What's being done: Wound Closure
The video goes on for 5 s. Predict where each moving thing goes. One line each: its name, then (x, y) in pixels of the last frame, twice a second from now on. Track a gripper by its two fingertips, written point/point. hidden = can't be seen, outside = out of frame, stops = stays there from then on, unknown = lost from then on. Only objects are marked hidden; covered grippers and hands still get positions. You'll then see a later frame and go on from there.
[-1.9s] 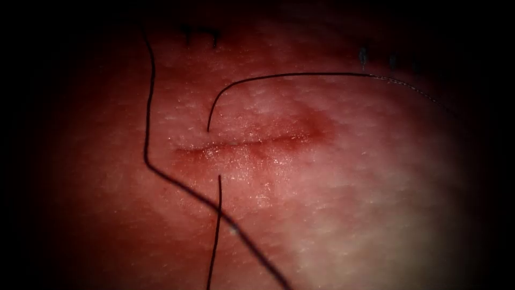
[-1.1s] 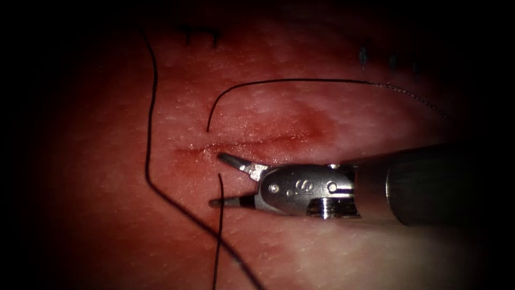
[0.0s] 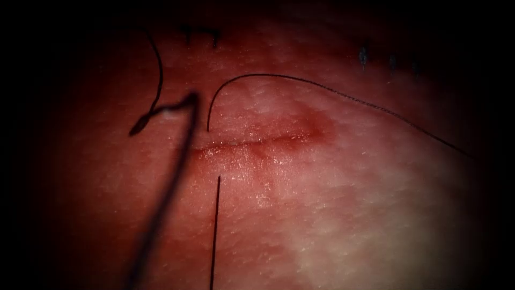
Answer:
black suture thread: (213, 147) (262, 157) (245, 160) (249, 148) (252, 137) (239, 135) (229, 137) stops
right gripper: outside (226, 197)/(218, 255) (226, 143)/(218, 192) outside outside (224, 288)/(223, 289) (223, 285)/(222, 289) (222, 284)/(221, 289) (216, 282)/(215, 287) (214, 279)/(213, 285) (231, 279)/(230, 286)

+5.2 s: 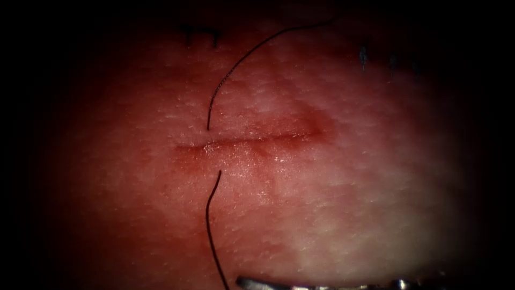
black suture thread: (229, 137) (229, 154) (261, 160) (283, 140) (282, 122) (267, 139) (257, 132) (253, 129) (259, 129) (265, 129) (270, 129)
curved suture needle: hidden (109, 176) (129, 156) (140, 135) (126, 136) (79, 172) (74, 140) hidden hidden hidden (155, 94)
left gripper: outside (87, 160)/(79, 169) (105, 144)/(97, 155) (107, 130)/(101, 144) (80, 139)/(76, 155) (23, 191)/(19, 201) outside outside outside outside (138, 111)/(147, 123)
right gripper: (238, 280)/(237, 287) (259, 276)/(258, 281) (291, 256)/(289, 265) (338, 212)/(324, 244) (384, 158)/(354, 220) (392, 139)/(360, 199) (334, 147)/(307, 207) (295, 161)/(274, 218) (276, 166)/(259, 212) (258, 171)/(245, 207) (243, 172)/(234, 199)

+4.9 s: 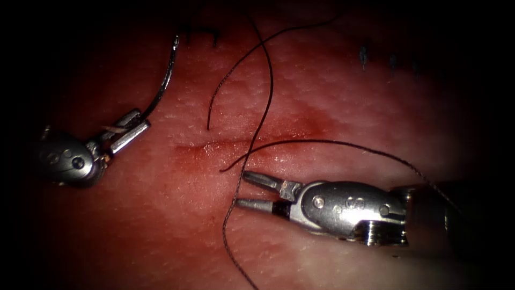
black suture thread: (270, 129) (268, 129) (251, 141) (222, 157) (195, 159) (201, 165) (199, 163) (198, 162) (199, 166) stops
curved suture needle: (156, 93) (149, 92) hidden hidden hidden hidden hidden (40, 85) (43, 86) stops
right gripper: (244, 175)/(234, 202) (236, 153)/(223, 192) (249, 169)/(238, 199) (271, 204)/(268, 213) outside (265, 174)/(252, 229) (265, 201)/(256, 237) (265, 227)/(261, 245) (274, 284)/(272, 289) outside outside

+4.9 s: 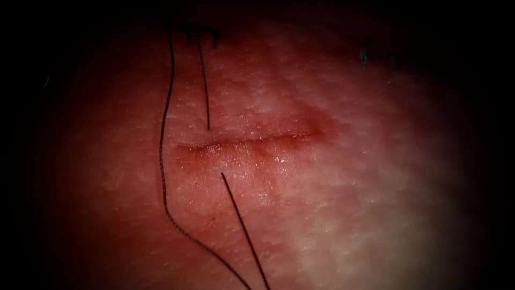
black suture thread: (197, 169) (209, 167) (221, 165) (237, 153) (234, 154) (237, 157) (237, 159) (237, 160) (237, 162) (239, 176) (241, 179)
curved suture needle: (44, 86) (45, 87) (45, 88) (45, 88) (46, 89) (48, 93) (44, 108) (46, 104) (48, 99) (52, 98) (65, 97)
right gripper: outside outside (325, 281)/(323, 288) (321, 137)/(304, 196) (390, 110)/(377, 180) outside (328, 74)/(319, 113) (258, 78)/(247, 108) (202, 88)/(198, 98) (203, 68)/(201, 73) (214, 46)/(202, 67)

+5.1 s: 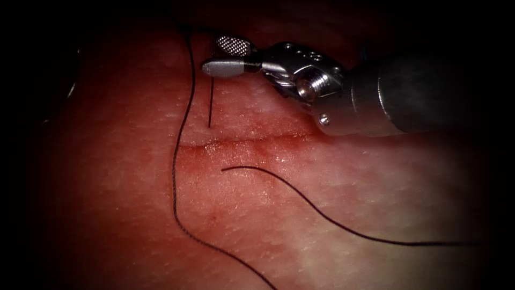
black suture thread: (241, 179) (241, 176) (240, 173) (240, 173) (240, 173) (240, 173) (240, 173) (222, 171) (211, 169) (211, 169) (207, 164)
left gripper: outside outside outside outside (379, 188)/(402, 280) (414, 195)/(430, 288) (418, 217)/(419, 226) (321, 219)/(321, 230) (264, 220)/(263, 232) (270, 222)/(268, 234) (250, 153)/(262, 258)
right gripper: (216, 42)/(202, 67) (297, 49)/(286, 79) (361, 55)/(353, 90) (361, 56)/(352, 93) (361, 56)/(351, 96) (360, 58)/(348, 95) (358, 60)/(343, 98) (285, 98)/(277, 153) (217, 133)/(217, 195) (194, 158)/(195, 189) (205, 138)/(205, 148)

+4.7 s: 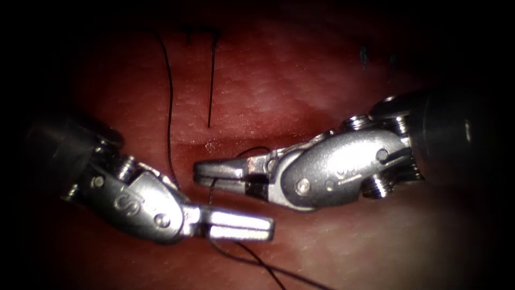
black suture thread: (211, 169) (205, 161) (221, 168) (233, 173) (233, 172) (232, 171) (232, 172) (233, 173) (224, 176) (213, 183) (213, 185)
left gripper: (273, 224)/(271, 236) (234, 106)/(257, 272) (239, 140)/(267, 280) (238, 167)/(271, 285) (217, 170)/(248, 280) (196, 172)/(226, 275) (221, 166)/(250, 279) (277, 180)/(295, 265) (216, 213)/(217, 227) (129, 214)/(129, 225) (135, 222)/(135, 230)
right gripper: (195, 168)/(194, 178) (212, 118)/(212, 128) (215, 111)/(214, 120) (218, 106)/(218, 114) (227, 109)/(227, 117) (236, 111)/(236, 120) (234, 114)/(234, 123) (225, 117)/(225, 126) (242, 124)/(242, 133) (277, 116)/(272, 146) (300, 90)/(286, 152)

